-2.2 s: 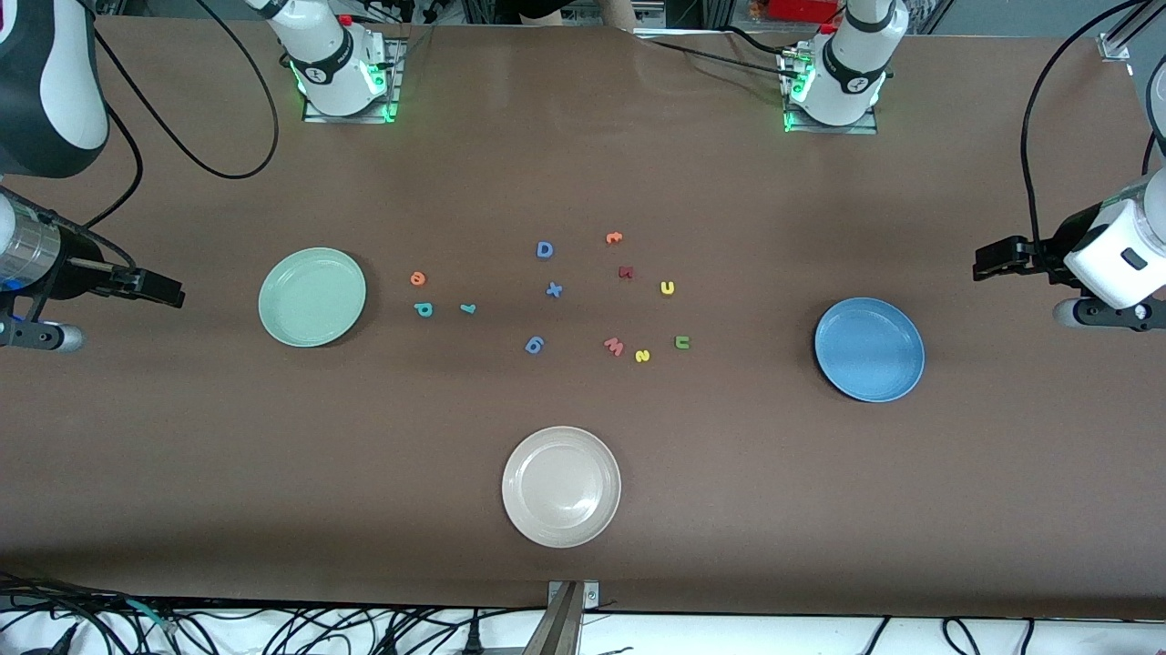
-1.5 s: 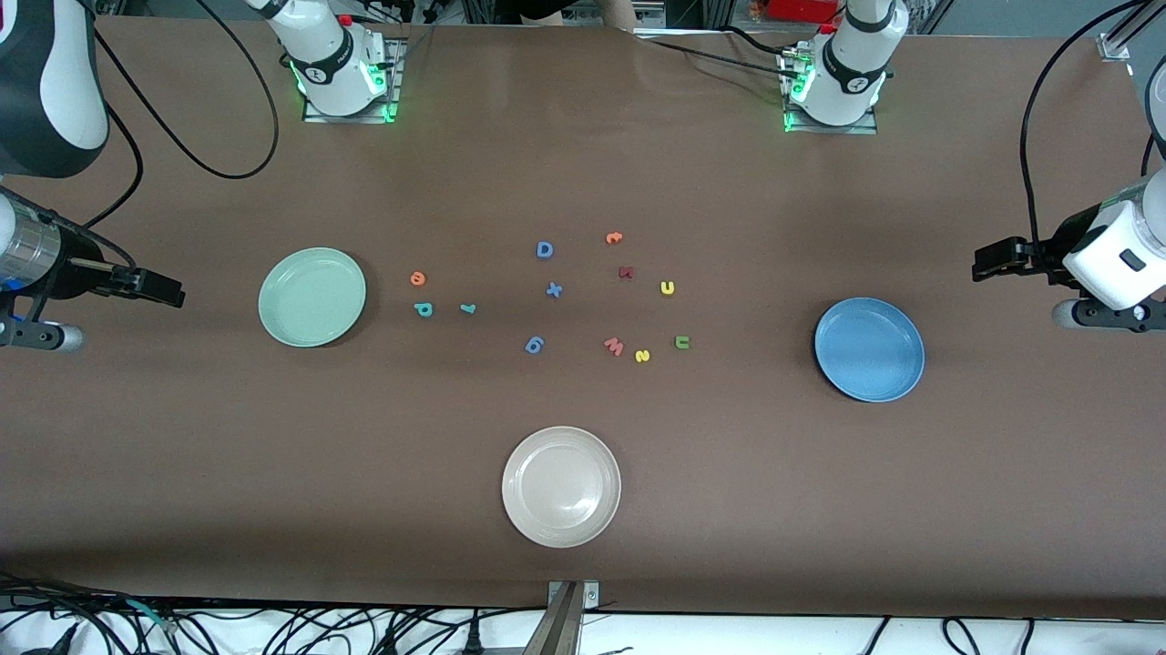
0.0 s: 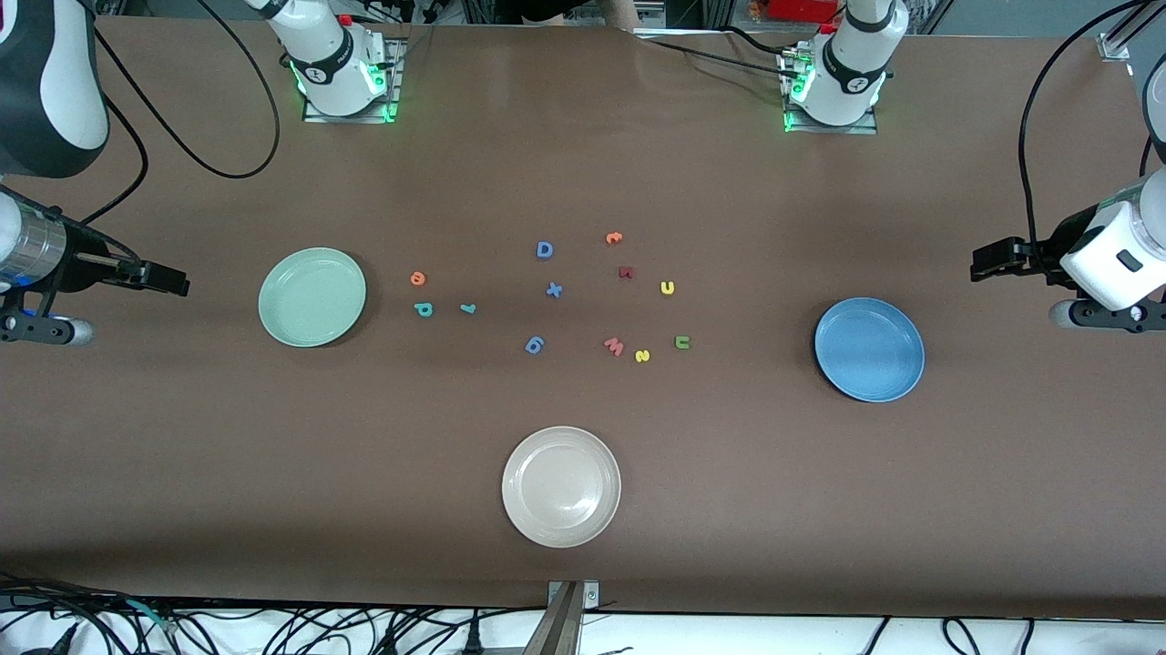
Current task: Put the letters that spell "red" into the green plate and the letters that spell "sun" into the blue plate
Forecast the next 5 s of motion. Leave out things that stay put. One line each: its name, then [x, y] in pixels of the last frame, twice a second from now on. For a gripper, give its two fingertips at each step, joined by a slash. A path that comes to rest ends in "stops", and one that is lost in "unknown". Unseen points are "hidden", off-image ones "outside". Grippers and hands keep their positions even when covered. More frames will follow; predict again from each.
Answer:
robot's left gripper: [974, 273]/[1042, 276] [973, 274]/[1041, 277] [920, 283]/[986, 291] [827, 303]/[882, 315] [768, 309]/[820, 325] [738, 312]/[791, 324] [687, 300]/[743, 308] [652, 293]/[703, 295] [652, 288]/[699, 289] stops
robot's right gripper: [120, 280]/[185, 290] [168, 281]/[232, 292] [299, 297]/[354, 310] [363, 290]/[411, 299] [386, 279]/[430, 287] [399, 277]/[435, 286] [407, 277]/[438, 285] [409, 275]/[436, 282] [411, 275]/[432, 281] [415, 277]/[427, 280] [383, 269]/[396, 274]

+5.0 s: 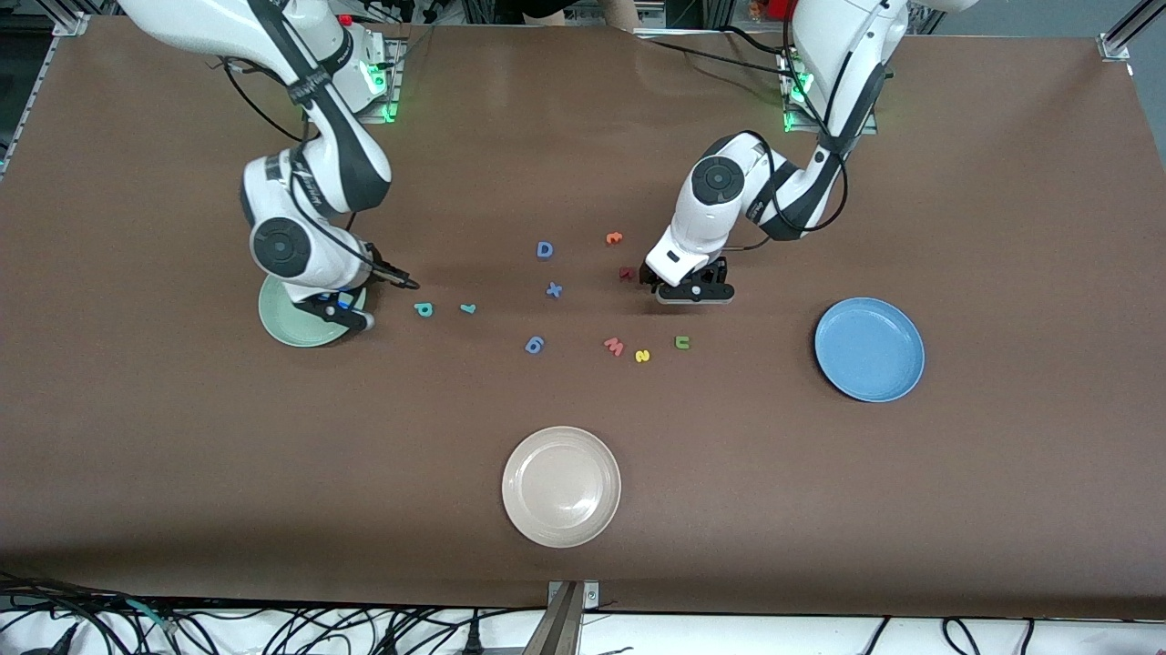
robot's left gripper: [651, 288]/[695, 288] [647, 288]/[684, 288] [657, 290]/[670, 289] [663, 296]/[675, 295] [742, 325]/[756, 325] [824, 333]/[837, 336] [855, 339]/[878, 345] [809, 339]/[858, 351] [694, 339]/[742, 350] [664, 341]/[710, 352] [663, 344]/[707, 353]
robot's right gripper: [383, 269]/[396, 274] [316, 269]/[330, 274] [308, 260]/[321, 264] [304, 262]/[316, 265] [296, 260]/[323, 267] [291, 262]/[331, 274] [339, 274]/[378, 297] [390, 284]/[417, 321] [414, 290]/[436, 329] [418, 290]/[436, 328] [424, 301]/[433, 321]

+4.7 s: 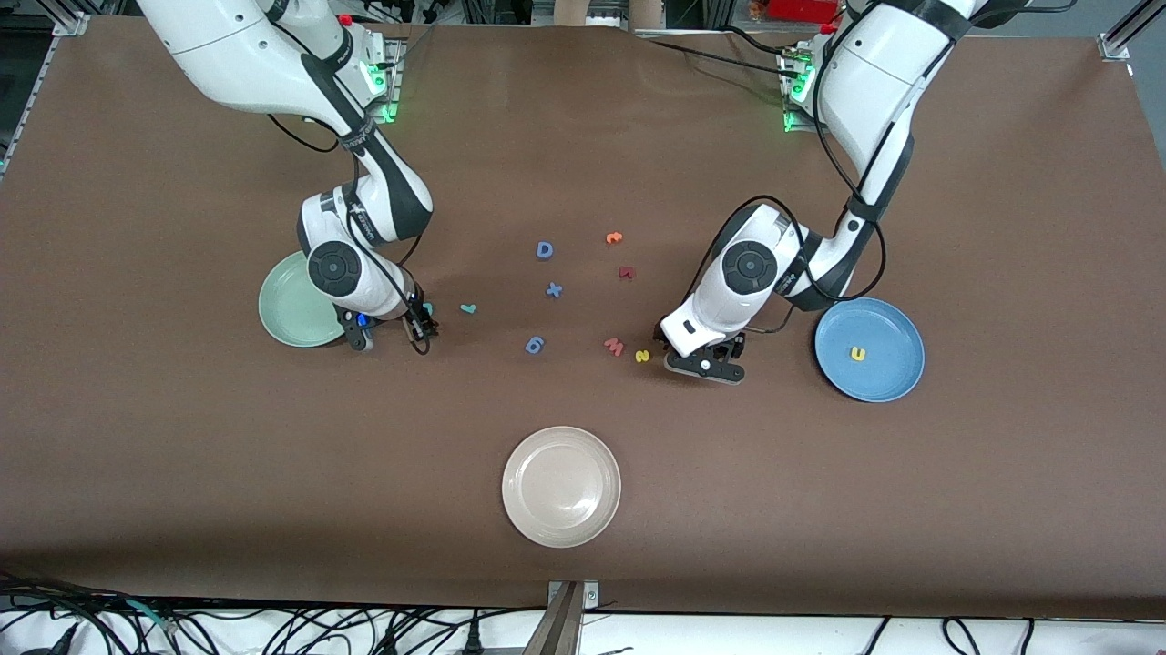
teal letter d: [423, 309] hidden hidden hidden hidden hidden hidden hidden [339, 275] stops
robot's left gripper: [664, 345]/[710, 355] [656, 340]/[699, 349] [657, 340]/[689, 346] [668, 345]/[681, 347] [704, 355]/[717, 356] [796, 362]/[810, 365] [843, 365]/[864, 371] [806, 358]/[857, 368] [704, 343]/[754, 347] [639, 347]/[687, 346] [629, 347]/[674, 344]
robot's right gripper: [421, 295]/[435, 325] [426, 305]/[431, 317] [423, 302]/[429, 313] [373, 287]/[381, 298] [340, 271]/[348, 282] [339, 265]/[347, 275] [331, 257]/[353, 284] [368, 260]/[393, 298] [424, 267]/[441, 309] [453, 280]/[461, 324] [463, 287]/[469, 324]

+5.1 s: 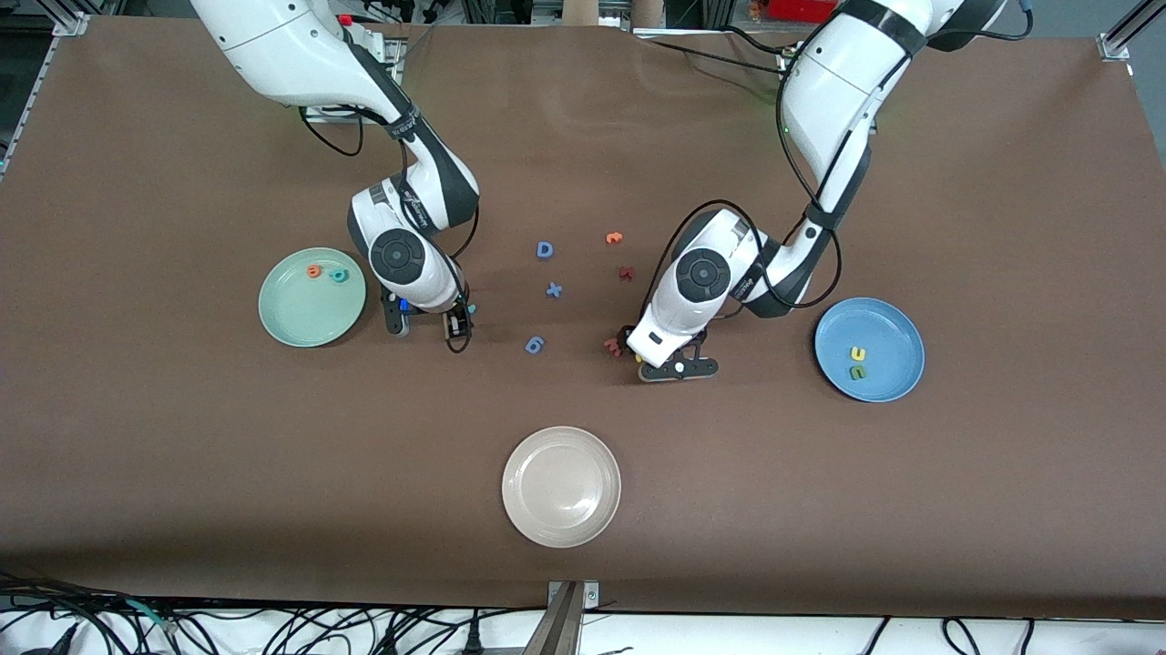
teal letter r: [468, 307] hidden hidden hidden hidden hidden hidden hidden hidden hidden [301, 297]
yellow letter s: [641, 355] hidden hidden hidden hidden hidden hidden hidden hidden [858, 380] [858, 380]
robot's left gripper: [629, 348]/[673, 345] [633, 351]/[664, 348] [628, 356]/[657, 352] [637, 357]/[650, 356] [642, 360]/[655, 358] [714, 371]/[729, 370] [810, 369]/[825, 372] [851, 368]/[867, 371] [876, 362]/[925, 369] [925, 356]/[981, 362] [978, 339]/[1041, 342]
robot's right gripper: [464, 289]/[470, 324] [472, 295]/[477, 324] [473, 299]/[477, 321] [474, 304]/[476, 317] [474, 307]/[476, 314] [454, 303]/[456, 310] [382, 296]/[386, 303] [315, 288]/[321, 295] [299, 289]/[304, 295] [302, 289]/[308, 295] [290, 280]/[314, 306]

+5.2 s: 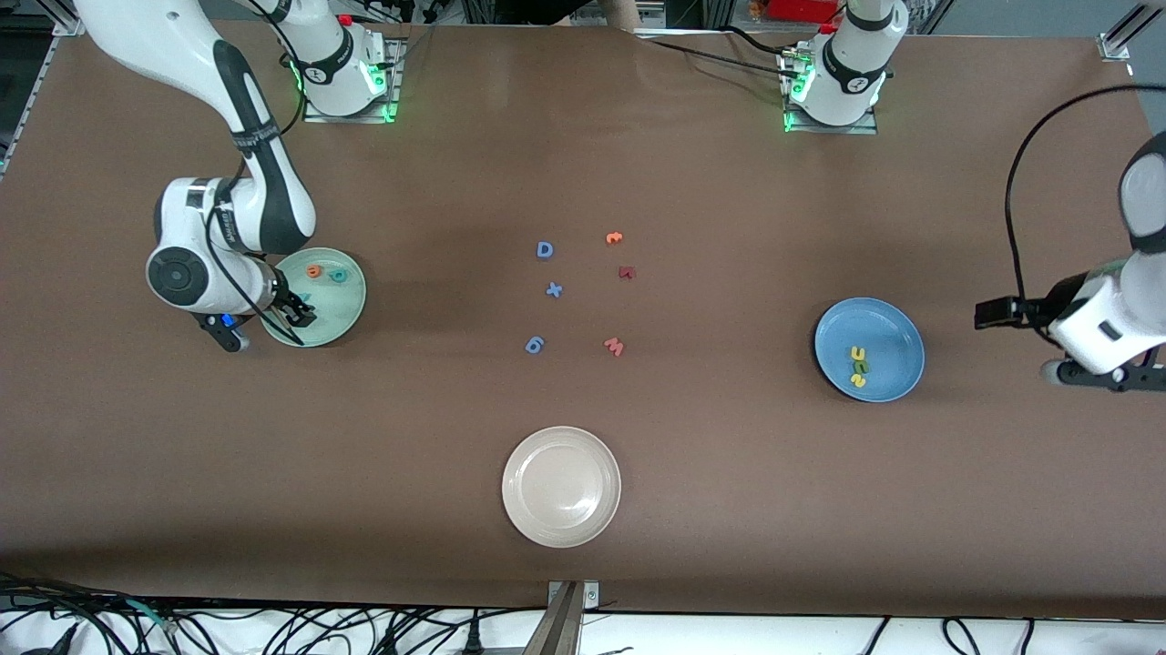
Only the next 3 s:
robot's left gripper: [977, 320]/[1042, 324] [984, 269]/[1051, 273] [972, 244]/[1041, 249] [988, 235]/[1059, 240] [990, 235]/[1061, 239] [992, 237]/[1062, 241] [1003, 248]/[1071, 249]
robot's right gripper: [281, 277]/[311, 309] [238, 268]/[278, 306] [176, 255]/[234, 287] [133, 255]/[203, 266] [133, 281]/[201, 288] [118, 293]/[185, 299] [115, 298]/[182, 303]

